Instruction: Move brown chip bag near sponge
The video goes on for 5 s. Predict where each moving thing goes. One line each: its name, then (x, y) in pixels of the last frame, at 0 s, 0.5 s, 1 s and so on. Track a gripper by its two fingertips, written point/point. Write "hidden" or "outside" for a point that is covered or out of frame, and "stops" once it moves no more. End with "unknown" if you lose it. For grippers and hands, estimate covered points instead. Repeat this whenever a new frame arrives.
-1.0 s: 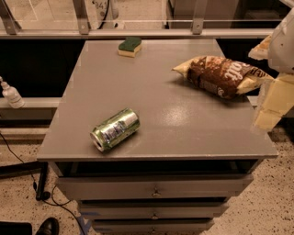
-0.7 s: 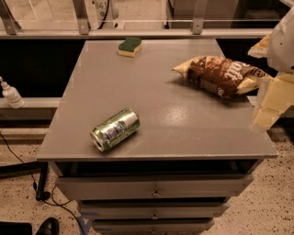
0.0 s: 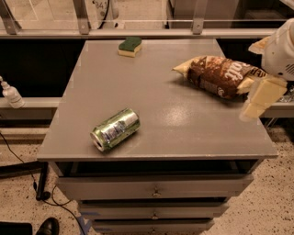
brown chip bag: (221, 76) (221, 76) (221, 76) (219, 74) (213, 69) (206, 62) (199, 56) (194, 52) (186, 45) (178, 42) (172, 42)
robot gripper: (245, 118)/(249, 49) (234, 106)/(245, 48) (226, 99)/(240, 56) (220, 88)/(231, 60) (214, 78)/(224, 57) (209, 67)/(217, 50) (204, 56)/(211, 43) (198, 52)/(205, 39) (190, 47)/(197, 34) (183, 44)/(190, 31) (177, 43)/(183, 31)

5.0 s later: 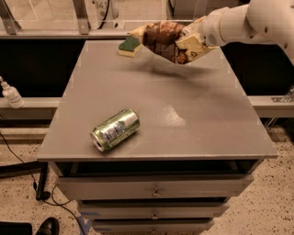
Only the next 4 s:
brown chip bag: (172, 42) (173, 40) (173, 38) (171, 36) (170, 33) (171, 38) stops
robot gripper: (177, 43)/(183, 31) (177, 42)/(183, 30) (175, 39)/(181, 28) (173, 36)/(179, 26) (172, 33)/(178, 22) (167, 39)/(184, 10) (164, 45)/(193, 1) (173, 48)/(205, 6) (187, 57)/(218, 17)

